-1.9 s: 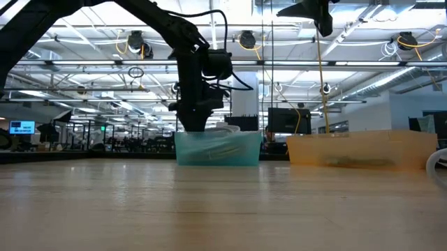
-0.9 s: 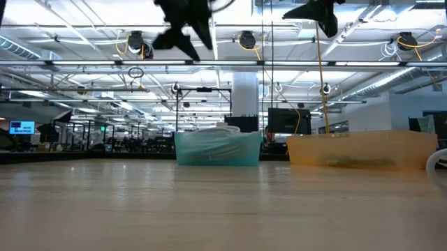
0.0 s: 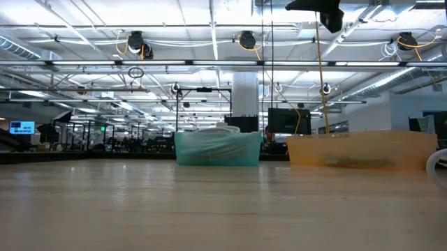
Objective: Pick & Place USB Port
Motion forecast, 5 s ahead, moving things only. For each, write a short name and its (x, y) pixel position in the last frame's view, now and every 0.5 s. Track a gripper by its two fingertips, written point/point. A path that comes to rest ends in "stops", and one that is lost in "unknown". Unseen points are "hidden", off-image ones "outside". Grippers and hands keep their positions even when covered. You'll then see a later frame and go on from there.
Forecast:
robot's left gripper: outside outside outside outside outside (169, 9)/(176, 0) outside outside outside outside outside
robot's right gripper: outside/(287, 6) outside/(288, 1) outside/(296, 5) outside outside outside outside outside outside outside (312, 46)/(312, 47)

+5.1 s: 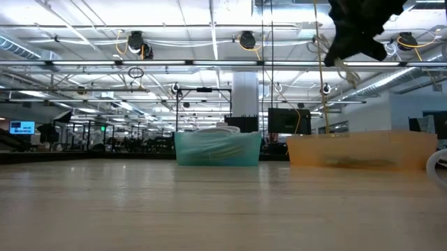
beige coiled cable: (335, 61) (342, 89) (355, 117) (370, 148) (374, 153) (378, 157) (381, 161) stops
orange plastic bin: (362, 150) (362, 150) (362, 150) (362, 150) (367, 150) (371, 150) stops
robot's right gripper: (325, 60)/(325, 60) (334, 89)/(335, 89) (342, 114)/(342, 114) (367, 150)/(367, 150) (376, 159)/(376, 159) (376, 160)/(378, 159) (314, 91)/(318, 96) outside outside outside outside

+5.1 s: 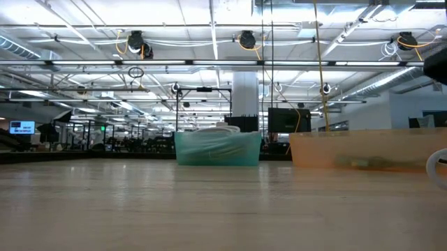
white coiled cable: (443, 169) hidden (398, 68) (285, 13) hidden hidden hidden hidden hidden hidden hidden
robot's left gripper: outside outside outside outside (152, 40)/(162, 26) (217, 13)/outside outside outside outside outside outside
robot's right gripper: outside outside outside (287, 18)/(287, 18) outside outside outside outside outside outside outside

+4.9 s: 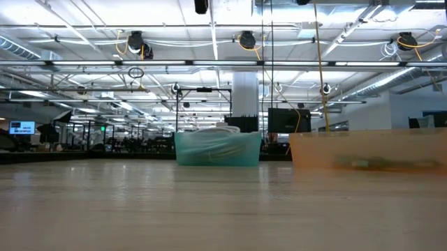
white coiled cable: hidden hidden hidden hidden hidden hidden (288, 30) (350, 84) (380, 114) (388, 128) (395, 142)
robot's right gripper: outside outside outside outside outside outside (283, 32)/(283, 35) (353, 86)/(354, 87) (381, 117)/(381, 117) (387, 126)/(388, 126) (394, 136)/(395, 137)

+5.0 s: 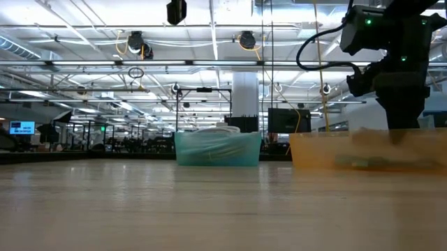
beige coiled cable: (381, 161) (381, 161) (381, 161) (373, 161) (366, 161) (364, 161) (370, 161) (374, 162) stops
white coiled cable: (395, 142) (391, 156) (391, 156) (384, 156) (377, 156) (374, 156) (378, 157) stops
orange plastic bin: (374, 150) (374, 150) (374, 150) (369, 150) (364, 150) (364, 150) (372, 150) (376, 151) stops
robot's right gripper: (394, 136)/(395, 137) (363, 115)/(366, 117) (330, 89)/(330, 89) (328, 128)/(328, 128) (322, 142)/(322, 142) (321, 141)/(321, 141) (327, 140)/(327, 140) (327, 137)/(327, 137) (321, 105)/(321, 105) (374, 102)/(374, 102) (397, 127)/(397, 127)

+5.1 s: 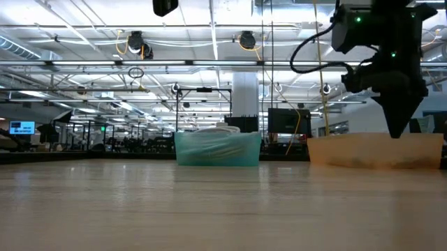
robot's right gripper: (397, 130)/(397, 130) (392, 135)/(392, 135) (388, 134)/(388, 134) (321, 82)/(321, 82) (261, 103)/(261, 103) (236, 122)/(236, 122) (237, 127)/(237, 127) (221, 119)/(221, 119) (225, 146)/(225, 146) (221, 139)/(221, 139) (220, 138)/(220, 138)

